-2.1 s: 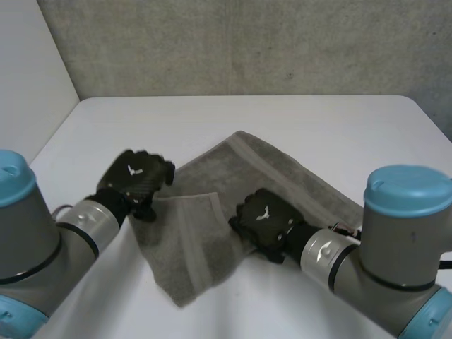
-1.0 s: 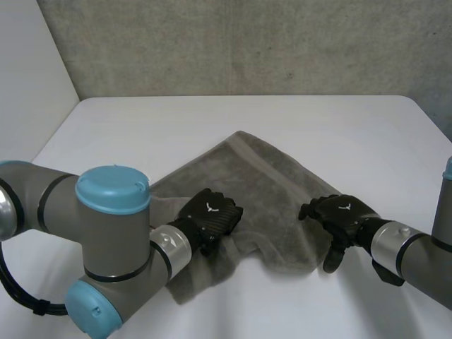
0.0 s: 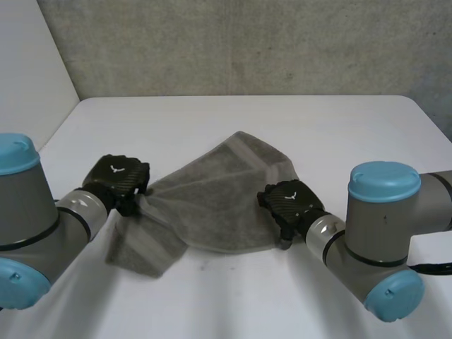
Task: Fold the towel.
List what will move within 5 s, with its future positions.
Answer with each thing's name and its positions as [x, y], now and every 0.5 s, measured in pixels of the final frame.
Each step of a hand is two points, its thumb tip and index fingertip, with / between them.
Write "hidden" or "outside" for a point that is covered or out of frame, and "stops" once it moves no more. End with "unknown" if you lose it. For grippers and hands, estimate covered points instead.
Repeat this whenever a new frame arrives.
gray towel: [208, 203] [210, 204] [210, 204] [207, 203] [227, 202] [262, 205] [264, 207] [268, 204] [262, 203] [248, 207] [244, 160]
left robot hand: [131, 212]/[142, 193] [129, 215]/[141, 196] [130, 216]/[141, 197] [131, 215]/[143, 196] [136, 204]/[146, 190] [164, 206]/[179, 182] [207, 242]/[233, 202] [209, 243]/[234, 218] [151, 210]/[170, 185] [104, 213]/[117, 190] [117, 143]/[125, 123]
right robot hand: [285, 246]/[261, 204] [314, 246]/[288, 215] [310, 237]/[287, 209] [309, 213]/[289, 191] [346, 172]/[329, 150] [391, 149]/[376, 127] [381, 167]/[365, 145] [381, 173]/[365, 151] [388, 179]/[368, 158] [387, 195]/[363, 174] [379, 197]/[355, 175]

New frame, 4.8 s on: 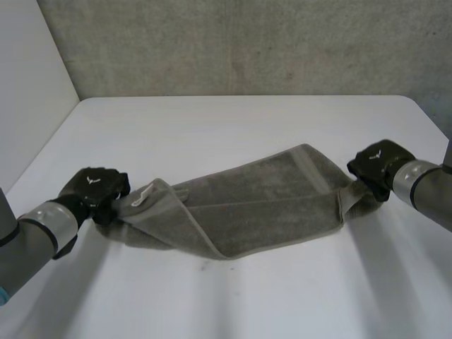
gray towel: [249, 208] [237, 88] [242, 145] [241, 157] [240, 164] [240, 164] [240, 164] [240, 165] [253, 164] [272, 178] [272, 202]
left robot hand: [109, 219]/[123, 196] [127, 30]/[129, 14] [141, 153]/[150, 136] [147, 193]/[166, 160] [160, 221]/[183, 182] [175, 225]/[192, 191] [175, 215]/[189, 189] [175, 205]/[186, 186] [148, 189]/[160, 173] [82, 210]/[97, 182] [124, 187]/[136, 170]
right robot hand: [379, 197]/[355, 175] outside [347, 156]/[331, 138] [358, 186]/[339, 163] [365, 205]/[344, 179] [364, 207]/[343, 182] [363, 209]/[343, 185] [363, 211]/[343, 187] [396, 175]/[378, 150] [451, 158]/[442, 137] [423, 192]/[402, 172]

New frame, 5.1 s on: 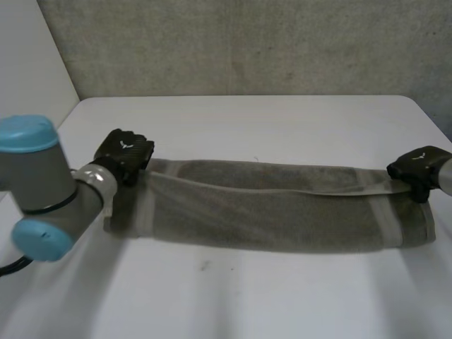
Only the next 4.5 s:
gray towel: [272, 206] [274, 190] [272, 189] [271, 192] [270, 195] [271, 197] [272, 199] [264, 199] [254, 200] [244, 200]
left robot hand: [133, 182]/[144, 167] [150, 158]/[159, 141] [149, 175]/[161, 140] [145, 202]/[160, 146] [142, 213]/[159, 148] [140, 214]/[157, 148] [139, 214]/[156, 148] [154, 204]/[170, 137] [172, 192]/[189, 123] [191, 180]/[207, 110]
right robot hand: [417, 198]/[394, 179] [404, 176]/[388, 157] [405, 191]/[389, 169] [410, 214]/[392, 191] [378, 216]/[358, 191] [321, 204]/[301, 178] [264, 192]/[244, 165] [260, 192]/[241, 157] [270, 194]/[251, 150] [279, 197]/[261, 143]

